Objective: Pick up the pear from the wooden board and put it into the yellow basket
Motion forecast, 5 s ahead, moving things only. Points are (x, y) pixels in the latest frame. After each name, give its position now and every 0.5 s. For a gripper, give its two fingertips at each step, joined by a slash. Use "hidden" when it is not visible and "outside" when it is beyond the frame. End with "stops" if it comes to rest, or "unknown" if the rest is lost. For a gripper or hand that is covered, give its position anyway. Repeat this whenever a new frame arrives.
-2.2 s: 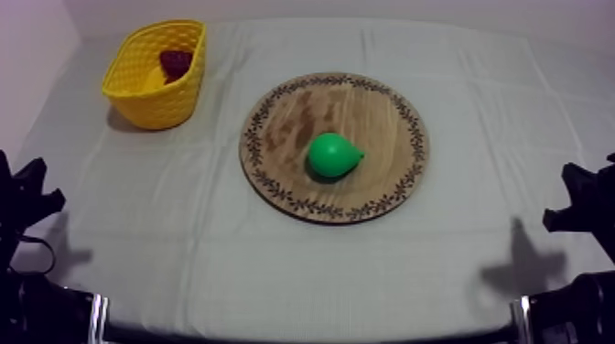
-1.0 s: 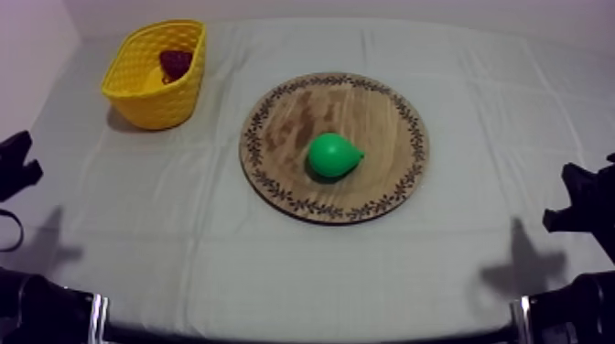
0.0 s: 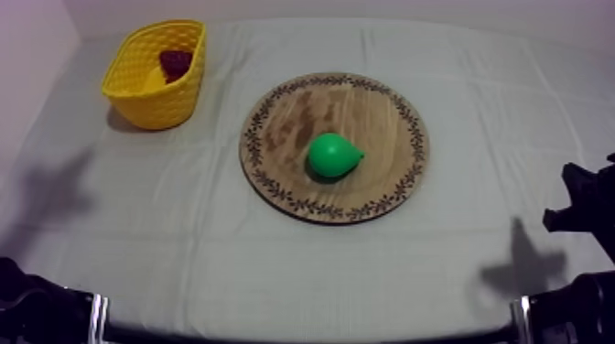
green pear: (333, 156) (333, 156) (333, 156) (333, 156) (333, 156) (333, 156) (333, 156) (333, 156) (333, 156) (299, 133) (241, 96)
robot's left gripper: outside outside outside (305, 67)/(306, 67) (296, 60)/(324, 93) (284, 78)/(315, 127) (298, 113)/(326, 163) (311, 124)/(335, 171) (318, 136)/(337, 174) (308, 116)/(328, 150) (227, 86)/(251, 117)

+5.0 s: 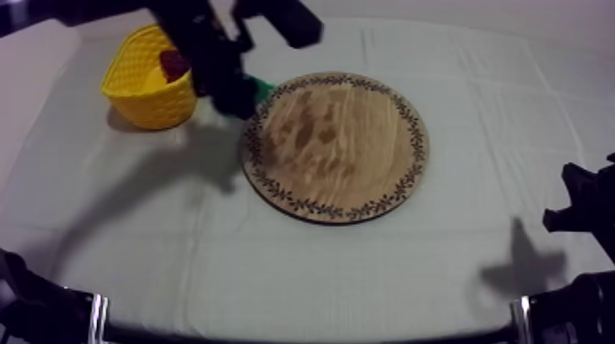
green pear: (241, 96) (144, 52) (138, 47) (140, 64) (143, 79) (147, 84) (151, 88) stops
robot's left gripper: (227, 86)/(251, 117) (131, 53)/(164, 69) (123, 43)/(155, 50) (138, 61)/(169, 69) (128, 50)/(173, 59) (131, 23)/(149, 26) (98, 7)/(99, 7) (25, 49)/(26, 49) (33, 142)/(33, 142) (53, 164)/(53, 164) (56, 163)/(56, 163)

